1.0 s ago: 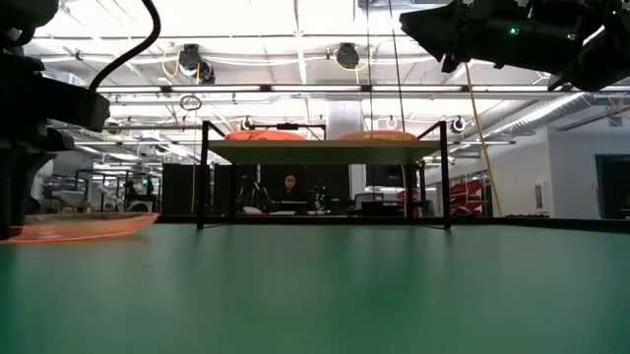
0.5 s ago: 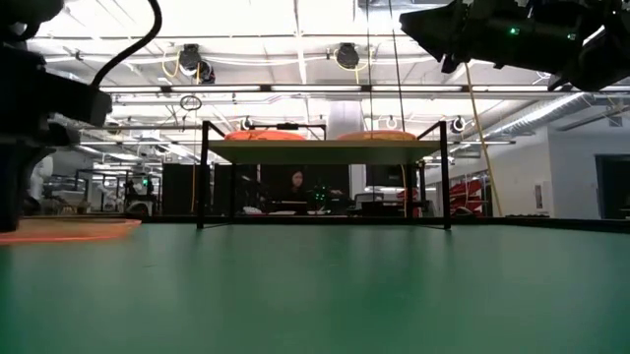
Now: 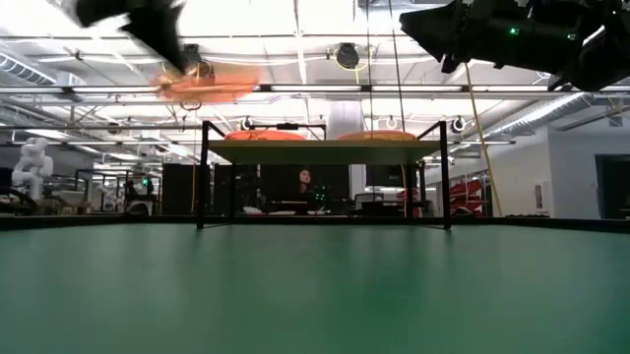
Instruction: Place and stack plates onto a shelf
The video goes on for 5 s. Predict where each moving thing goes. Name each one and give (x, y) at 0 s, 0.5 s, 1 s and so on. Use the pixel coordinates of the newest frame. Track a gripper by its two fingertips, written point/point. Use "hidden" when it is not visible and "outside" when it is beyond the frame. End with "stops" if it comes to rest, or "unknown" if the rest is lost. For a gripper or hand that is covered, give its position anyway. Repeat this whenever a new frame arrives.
translucent orange plate: (207, 86) (253, 96) (271, 109) (270, 123) (268, 133) stops
robot's left gripper: (183, 80)/(183, 80) (257, 79)/(257, 79) (257, 102)/(257, 102) (260, 102)/(258, 104) (258, 102)/(256, 104) (263, 89)/(262, 90) (231, 1)/(231, 1) outside outside (146, 37)/(145, 37) (152, 82)/(152, 82)
robot's right gripper: (399, 18)/(398, 24) (399, 18)/(398, 24) (399, 18)/(398, 24) (399, 18)/(398, 24) (399, 18)/(398, 24) (400, 24)/(399, 31) (421, 41)/(420, 47) (427, 67)/(427, 69) (472, 46)/(471, 49) (470, 84)/(470, 84) (469, 100)/(469, 100)

